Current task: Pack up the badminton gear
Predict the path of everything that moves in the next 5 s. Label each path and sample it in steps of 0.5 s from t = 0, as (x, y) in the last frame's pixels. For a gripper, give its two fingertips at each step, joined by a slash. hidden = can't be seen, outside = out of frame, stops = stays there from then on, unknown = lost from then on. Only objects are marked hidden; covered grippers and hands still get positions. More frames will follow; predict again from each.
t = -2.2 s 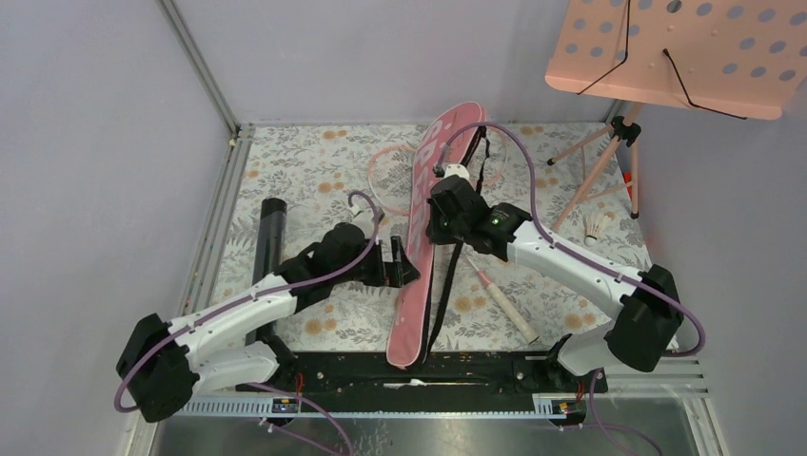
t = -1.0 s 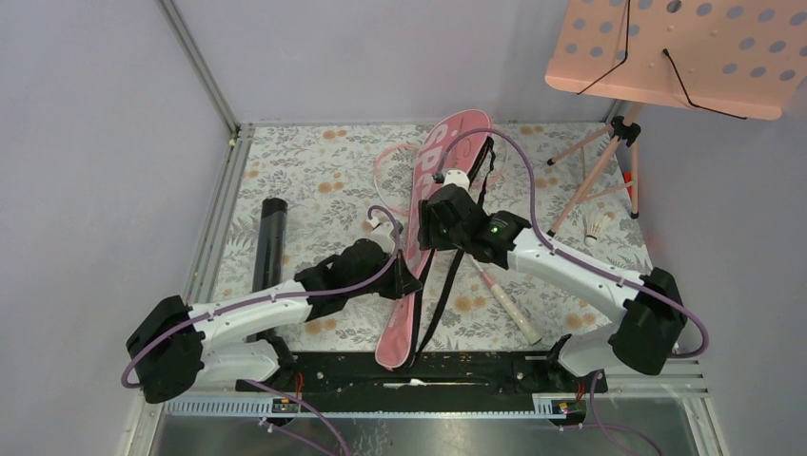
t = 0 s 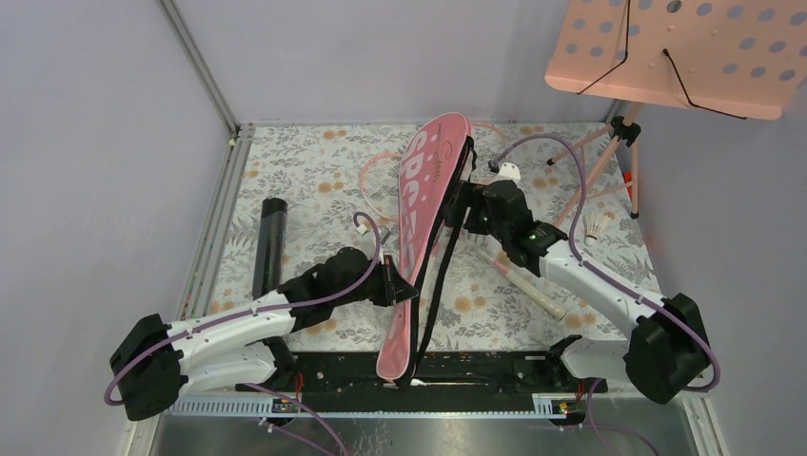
pink racket bag: (422, 237) (419, 237) (418, 242) (426, 254) (429, 258) (420, 253) (391, 245) (361, 254) (352, 258) (353, 251) (351, 249)
pink badminton racket: (456, 237) (458, 234) (459, 231) (463, 230) (467, 229) stops
robot's left gripper: (416, 291)/(417, 291) (418, 290)/(419, 290) (404, 283)/(428, 286) (401, 253)/(435, 255) (385, 255)/(411, 255) (403, 253)/(410, 253) (333, 247)/(334, 246) (315, 261)/(317, 261) (321, 248)/(322, 247) (325, 238)/(326, 238) (327, 238)/(328, 238)
robot's right gripper: (444, 210)/(477, 215) (430, 213)/(455, 218) (430, 222)/(431, 222) (430, 228)/(431, 228) (438, 225)/(439, 225) (437, 226)/(437, 225) (442, 220)/(442, 220) (411, 228)/(417, 226) (428, 231)/(453, 218) (475, 251)/(495, 225) (486, 252)/(501, 231)

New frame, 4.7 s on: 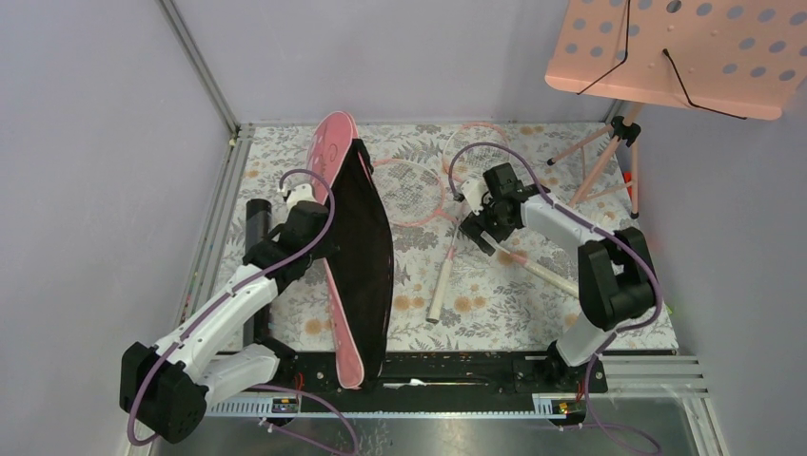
pink racket bag: (353, 249) (351, 249) (344, 246) (338, 244) (337, 245) (339, 242) (348, 213) (355, 212) (369, 234) (377, 240) (385, 239)
pink badminton racket: (472, 231) (472, 231) (467, 231) (463, 233) (465, 237) (459, 217) (448, 227) (427, 237) (399, 239) (386, 230) (385, 233)
robot's left gripper: (327, 238)/(328, 238) (325, 239)/(326, 238) (319, 237)/(320, 237) (314, 237)/(315, 236) (312, 238)/(314, 238) (314, 239)/(316, 238) (320, 195)/(321, 194) (340, 195)/(342, 195) (367, 220)/(368, 219) (376, 231)/(377, 230) (380, 236)/(381, 235)
robot's right gripper: (483, 250)/(503, 226) (487, 251)/(498, 235) (473, 252)/(487, 235) (460, 249)/(477, 238) (476, 248)/(476, 248) (472, 222)/(473, 221) (466, 246)/(466, 246) (431, 254)/(431, 253) (387, 231)/(387, 231) (373, 218)/(374, 218) (375, 223)/(375, 223)

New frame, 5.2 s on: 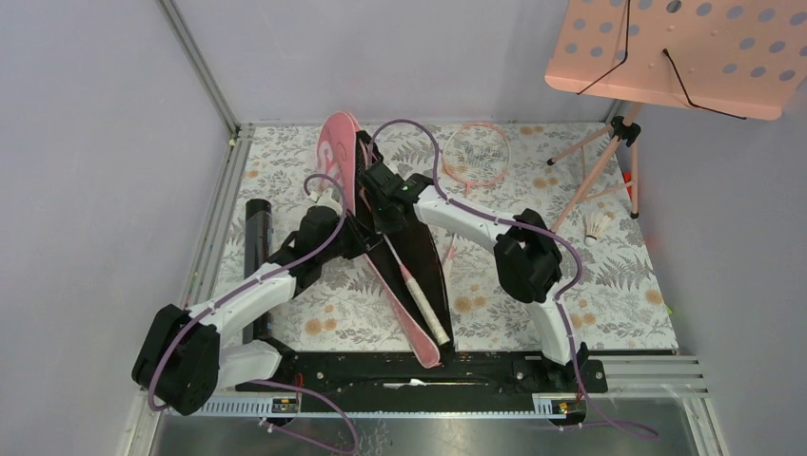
pink racket bag: (390, 239) (395, 244) (383, 237) (377, 240) (372, 243) (371, 245) (370, 245) (376, 225) (377, 222) (379, 231) (380, 242)
pink badminton racket: (385, 237) (386, 242) (373, 237) (368, 236) (362, 237) (360, 239) (360, 239) (366, 224) (368, 222) (371, 229) (374, 239)
pink badminton racket: (463, 219) (466, 217) (470, 214) (470, 214) (470, 214) (471, 214) (475, 215) (467, 223) (450, 247) (419, 252) (387, 243)
robot's left gripper: (382, 239)/(383, 239) (379, 245)/(380, 244) (356, 236)/(357, 236) (357, 239)/(358, 239) (355, 244)/(356, 243) (353, 246)/(354, 246) (353, 245)/(354, 245) (359, 219)/(360, 219) (365, 211)/(366, 211) (367, 219)/(368, 219) (377, 238)/(378, 238)
robot's right gripper: (382, 229)/(382, 229) (368, 223)/(381, 220) (382, 208)/(413, 191) (436, 231)/(470, 230) (443, 225)/(472, 231) (456, 230)/(470, 233) (477, 231)/(477, 231) (475, 243)/(475, 243) (460, 265)/(460, 265) (430, 273)/(430, 273) (389, 243)/(389, 243)

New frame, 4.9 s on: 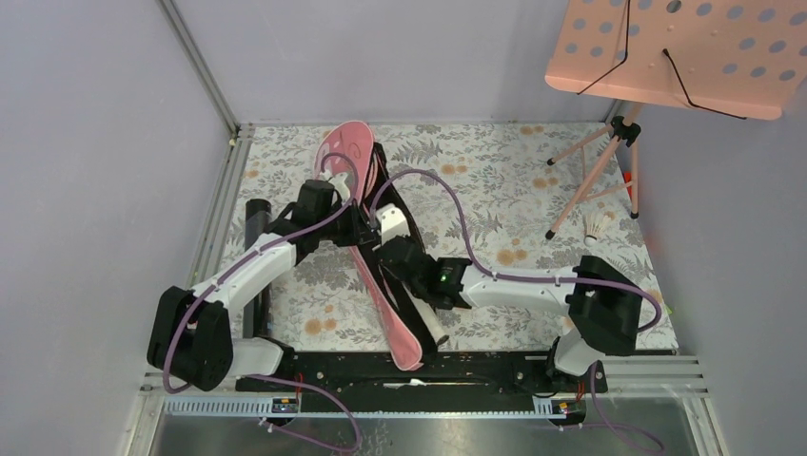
pink racket bag: (381, 244) (378, 236) (373, 243) (384, 251) (393, 258) (388, 237) (409, 206) (416, 226) (419, 229) stops
pink badminton racket: (375, 241) (373, 233) (370, 240) (377, 246) (381, 252) (379, 235) (406, 207) (415, 223) (418, 222) (419, 231) (418, 229)
pink badminton racket: (390, 246) (380, 236) (375, 240) (380, 246) (384, 253) (385, 238) (409, 212) (416, 227) stops
robot's left gripper: (373, 236)/(375, 236) (378, 236)/(379, 236) (369, 242)/(370, 242) (377, 250)/(378, 250) (378, 255)/(379, 255) (373, 247)/(374, 247) (381, 225)/(407, 234) (340, 153)/(364, 202) (359, 216)/(362, 261) (307, 231)/(309, 270) (304, 253)/(308, 273)
robot's right gripper: (390, 248)/(390, 248) (384, 250)/(384, 250) (371, 256)/(381, 251) (395, 232)/(428, 216) (408, 251)/(436, 239) (405, 222)/(405, 222) (422, 177)/(422, 177) (416, 186)/(416, 186) (419, 194)/(419, 194) (416, 204)/(416, 204) (415, 208)/(415, 207)

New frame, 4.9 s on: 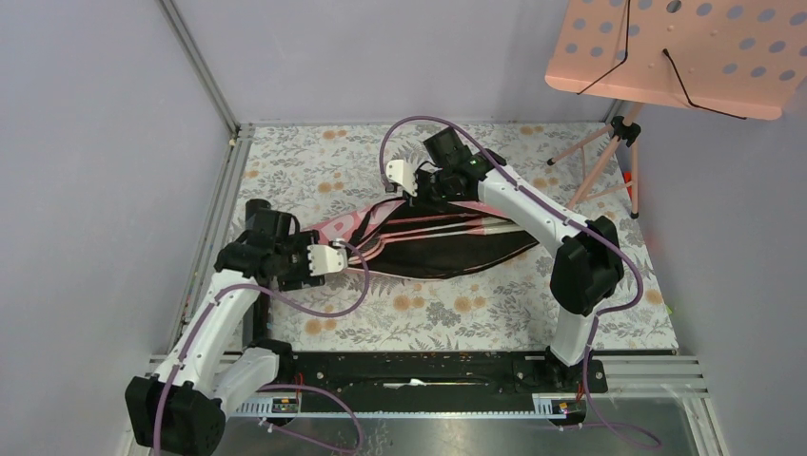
pink racket bag: (420, 238) (415, 227) (416, 213) (416, 207) (415, 212) (421, 219) stops
pink badminton racket: (419, 232) (415, 222) (416, 212) (415, 209) (415, 214) (419, 219) stops
pink badminton racket: (420, 236) (416, 226) (417, 215) (416, 211) (416, 216) (420, 221) stops
robot's left gripper: (300, 251)/(303, 277) (309, 256)/(310, 262) (306, 257)/(308, 261) (312, 258)/(315, 262) (318, 263)/(321, 267) stops
robot's right gripper: (417, 206)/(417, 206) (408, 198)/(408, 198) (385, 185)/(401, 154) (399, 225)/(430, 201) (372, 226)/(401, 208) (377, 218)/(409, 203) (374, 230)/(405, 216) (353, 251)/(378, 239) (349, 248)/(373, 239) (342, 251)/(364, 237) (348, 258)/(368, 241)

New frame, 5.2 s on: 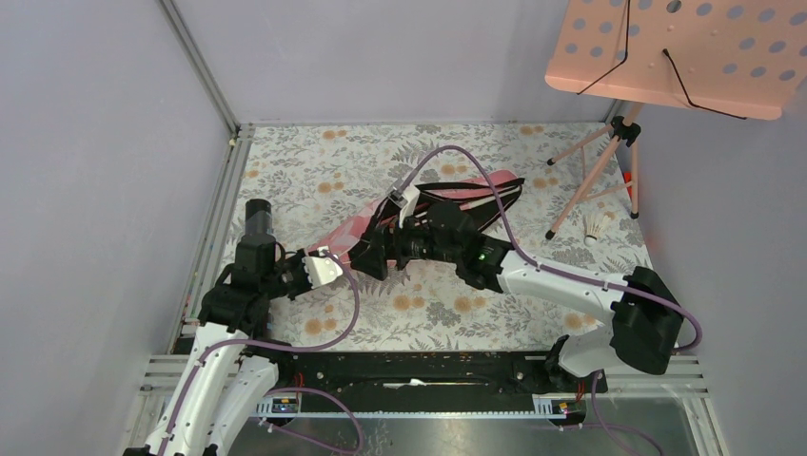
robot's right gripper: (352, 264)/(370, 245) (377, 270)/(399, 253) (358, 260)/(379, 244) (349, 260)/(364, 246) (353, 273)/(369, 256) (367, 263)/(387, 249) (356, 259)/(375, 246) (352, 259)/(364, 250) (356, 257)/(356, 257) (391, 244)/(391, 244) (455, 218)/(455, 218)

